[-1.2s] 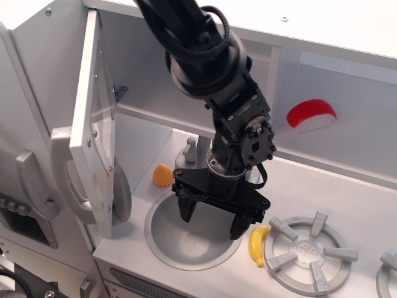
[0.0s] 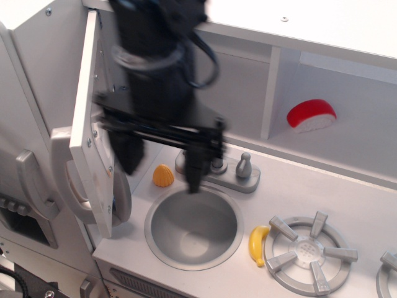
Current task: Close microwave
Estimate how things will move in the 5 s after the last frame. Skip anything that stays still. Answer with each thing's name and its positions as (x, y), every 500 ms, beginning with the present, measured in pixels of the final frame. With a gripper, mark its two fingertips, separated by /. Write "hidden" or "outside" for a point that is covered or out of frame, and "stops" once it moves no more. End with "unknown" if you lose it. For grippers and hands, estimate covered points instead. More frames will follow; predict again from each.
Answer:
white microwave door with gray handle: (93, 124) (86, 126) (79, 127) (79, 127) (79, 127) (112, 123) (132, 121) (133, 121) (138, 119) (152, 113) (165, 108)
black robot gripper: (129, 174)/(193, 192) (69, 111)/(133, 120) (9, 48)/(73, 47) (24, 72)/(86, 79) (32, 115)/(92, 127) (81, 116)/(140, 120) (101, 107)/(161, 106) (66, 92)/(128, 93) (37, 106)/(92, 119) (77, 116)/(130, 126) (116, 126)/(169, 133)

